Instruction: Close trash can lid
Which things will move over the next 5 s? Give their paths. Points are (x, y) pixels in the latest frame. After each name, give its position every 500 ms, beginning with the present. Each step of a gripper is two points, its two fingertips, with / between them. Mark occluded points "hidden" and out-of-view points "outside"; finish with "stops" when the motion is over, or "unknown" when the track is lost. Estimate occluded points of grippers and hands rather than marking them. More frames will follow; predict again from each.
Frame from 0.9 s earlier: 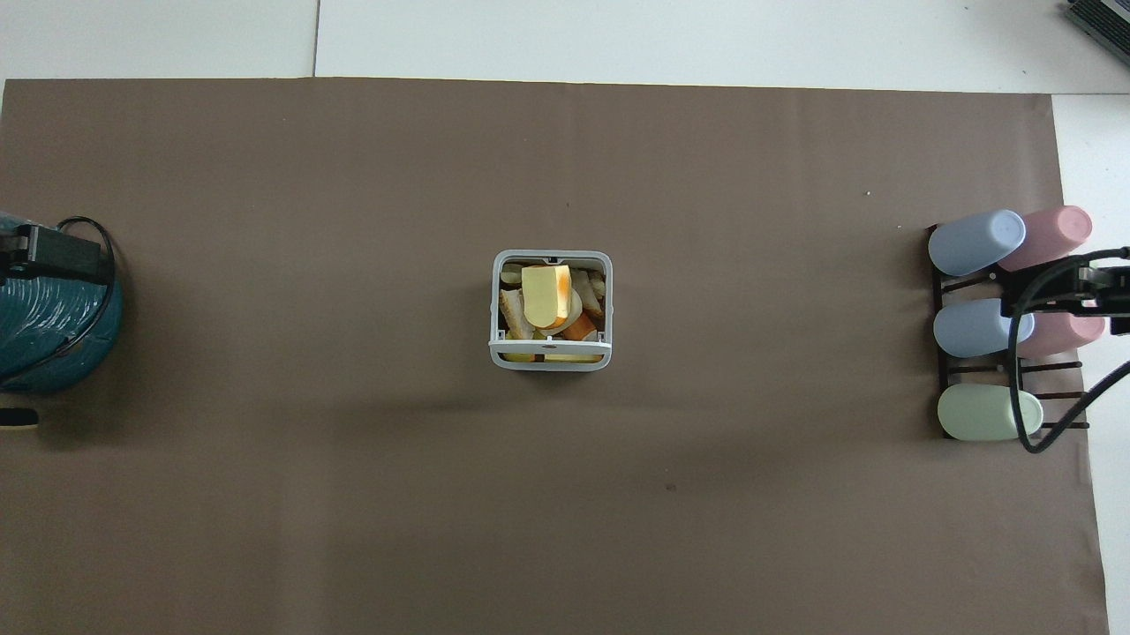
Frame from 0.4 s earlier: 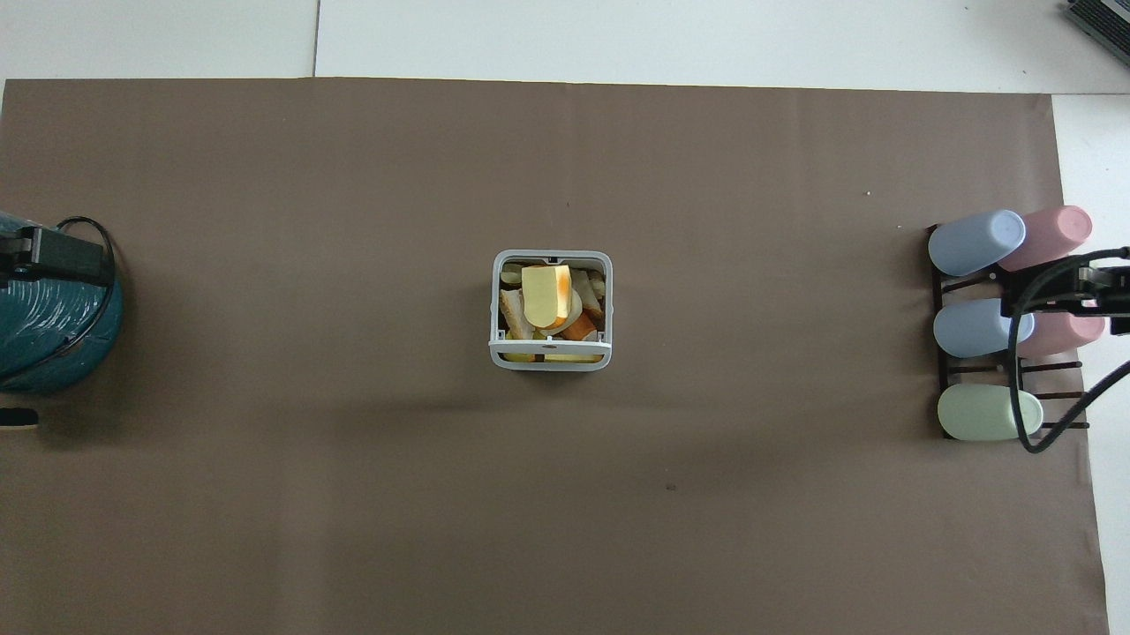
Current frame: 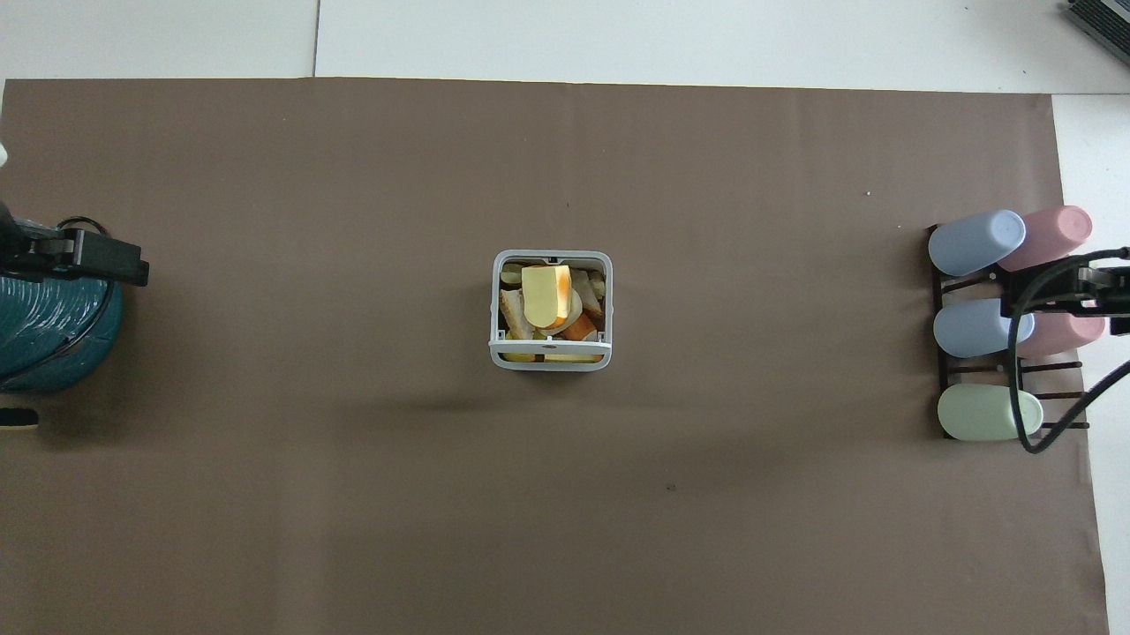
white trash can lid: (551, 351) (551, 351) (551, 351) (551, 351) (551, 350) (551, 330) (551, 315) stops
robot's left gripper: (130, 273)/(29, 272) (287, 286)/(194, 276) (436, 335)/(348, 321) (513, 356)/(480, 355) (537, 342)/(536, 341) (546, 295)/(545, 295) (548, 272)/(547, 272) (555, 268)/(554, 268) (551, 277)/(551, 277) (480, 314)/(479, 314) (376, 311)/(353, 310)

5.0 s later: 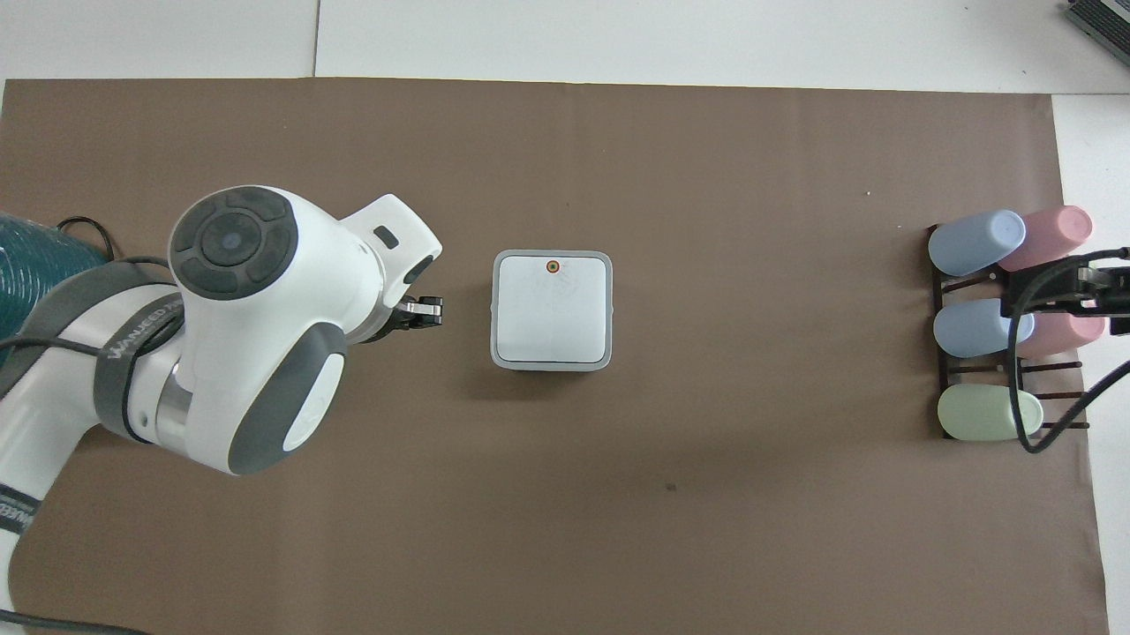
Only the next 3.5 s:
robot's left gripper: (369, 309)/(340, 307) (230, 270)/(144, 266) (89, 251)/outside (39, 254)/outside (48, 264)/outside (54, 266)/outside (60, 283)/outside (58, 294)/outside

